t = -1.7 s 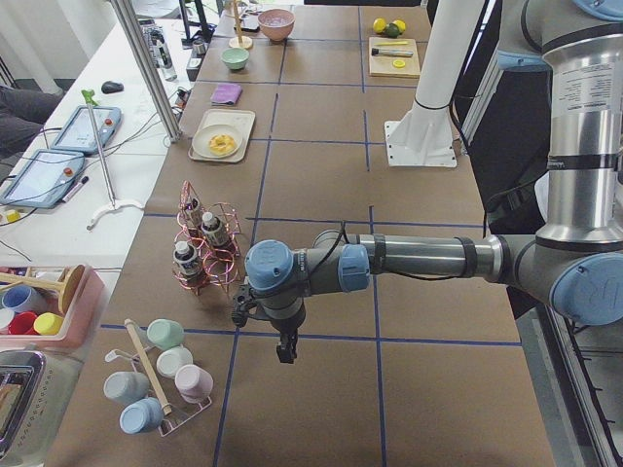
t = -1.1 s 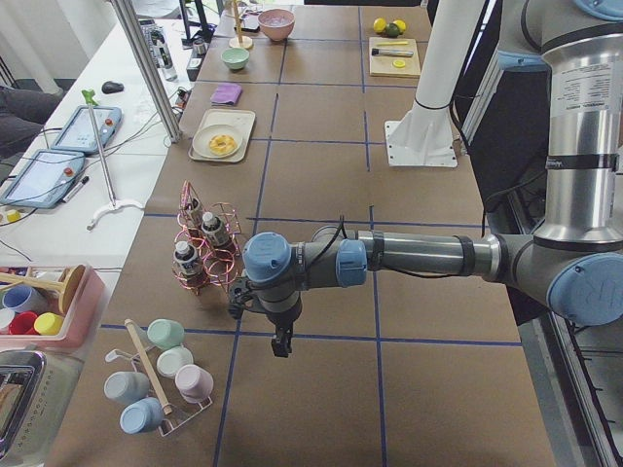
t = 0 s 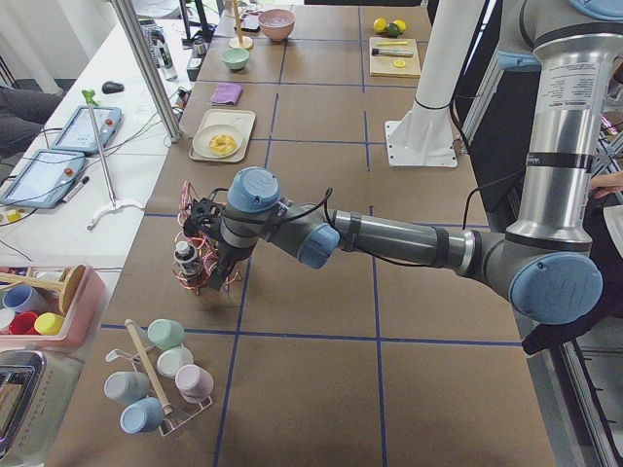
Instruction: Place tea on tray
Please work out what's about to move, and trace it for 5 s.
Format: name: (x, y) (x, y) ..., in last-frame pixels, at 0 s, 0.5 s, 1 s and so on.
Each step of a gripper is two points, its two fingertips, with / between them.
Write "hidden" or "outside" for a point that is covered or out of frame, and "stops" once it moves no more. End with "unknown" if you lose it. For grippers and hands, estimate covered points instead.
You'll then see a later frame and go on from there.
robot's left gripper: (218, 286)/(235, 256) (219, 248)/(229, 218) (219, 221)/(226, 196) (220, 219)/(224, 196) (213, 222)/(218, 199) (211, 227)/(216, 205) (207, 228)/(212, 207) (205, 229)/(210, 210) (205, 229)/(209, 211) stops

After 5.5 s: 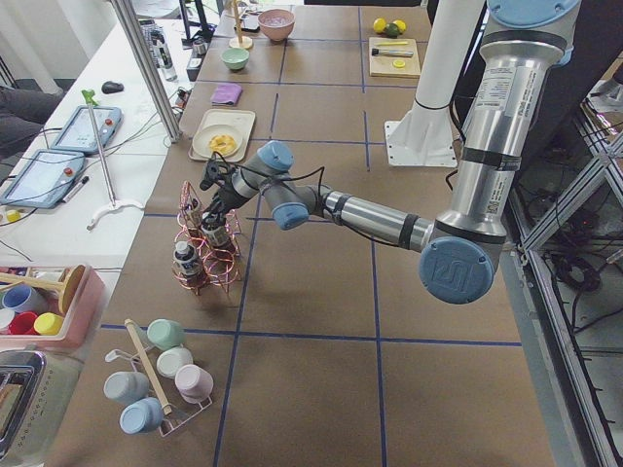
tea bottle with white cap: (217, 234) (216, 232) (214, 229) (212, 227) (212, 221) (212, 213) (224, 190) (243, 162) (262, 140) (280, 117) (284, 115)
robot's left gripper: (204, 225)/(206, 215) (203, 221)/(205, 212) (199, 218)/(201, 210) (197, 215)/(199, 206) (192, 212)/(194, 203) (194, 199)/(196, 190) (202, 172)/(205, 162) (227, 136)/(230, 128) (263, 109)/(265, 103) (274, 96)/(275, 90) (276, 95)/(276, 90)

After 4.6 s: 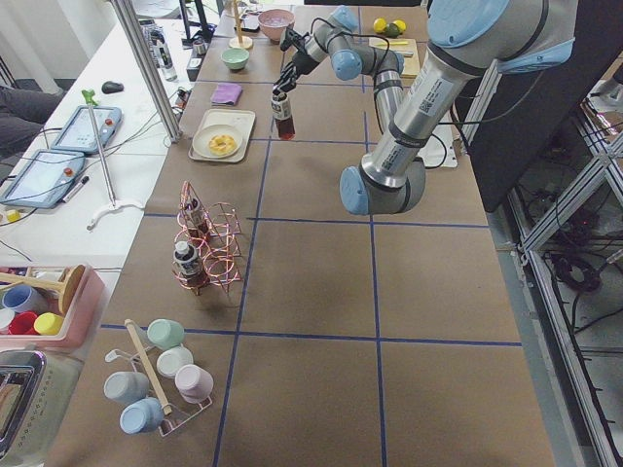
robot's left gripper: (274, 95)/(275, 90) (277, 96)/(277, 90) (282, 101)/(282, 96) (282, 102)/(283, 96) (283, 104)/(284, 93) (286, 98)/(290, 83) (284, 130)/(290, 114) (273, 179)/(283, 163) (265, 253)/(278, 229) (269, 332)/(280, 299) (272, 341)/(282, 307)
robot's right gripper: (315, 1)/outside (315, 1)/outside (315, 1)/outside (315, 1)/outside (315, 1)/outside (314, 1)/outside (313, 1)/outside (313, 1)/outside (310, 2)/outside (304, 4)/outside (294, 15)/(293, 10)

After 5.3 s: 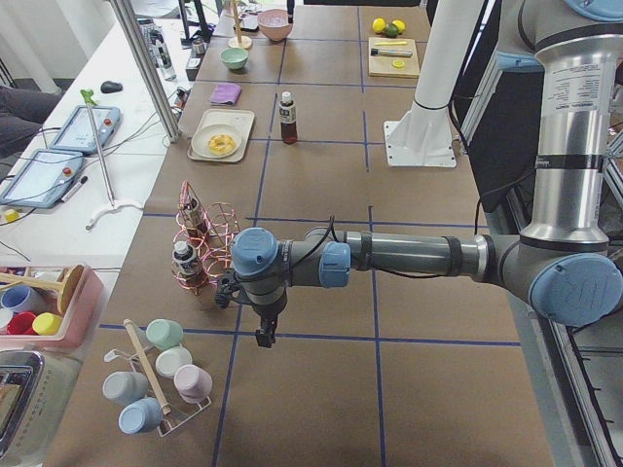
robot's right gripper: (289, 26)/(289, 21) (287, 58)/(291, 51) (292, 80)/(297, 69) (284, 97)/(288, 84) (280, 103)/(283, 90) (280, 103)/(282, 92) (281, 103)/(283, 94) (282, 103)/(283, 94) stops

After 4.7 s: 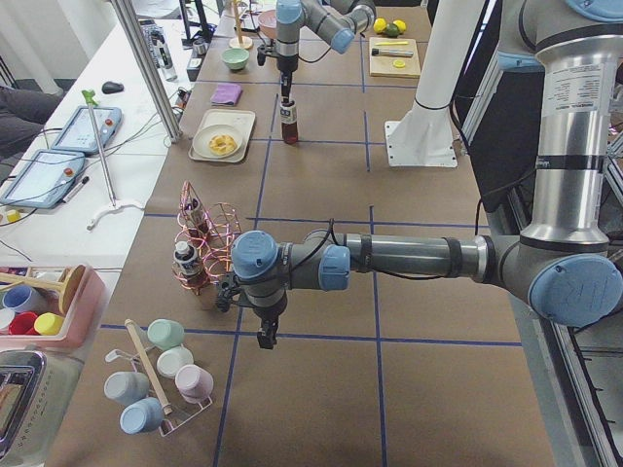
tea bottle with white cap: (289, 120) (289, 120) (289, 120) (289, 120) (289, 120) (279, 113) (266, 107) (250, 102) (234, 97) (235, 101) (237, 102)
robot's right gripper: (284, 103)/(285, 96) (288, 103)/(289, 96) (288, 104)/(288, 97) (286, 103)/(286, 95) (285, 103)/(286, 95) (283, 100)/(283, 94) (258, 85)/(259, 79) (229, 79)/(231, 74) (226, 78)/(227, 73) (227, 81)/(229, 76) (229, 85)/(231, 77)

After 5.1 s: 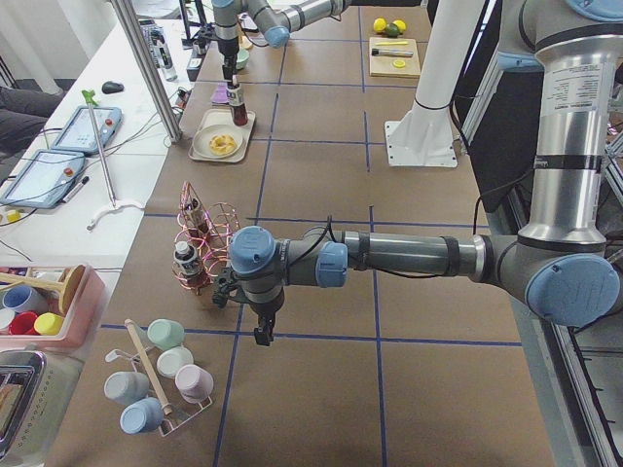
robot's left gripper: (269, 338)/(277, 304) (270, 340)/(278, 305) (272, 339)/(280, 305) (278, 341)/(285, 306) (283, 344)/(290, 310) (286, 347)/(293, 313) (292, 351)/(297, 316) (300, 356)/(304, 321) stops
robot's right gripper: (228, 85)/(231, 76) (225, 73)/(229, 61) (244, 47)/(244, 36) (273, 26)/(269, 15) (303, 8)/outside outside stops

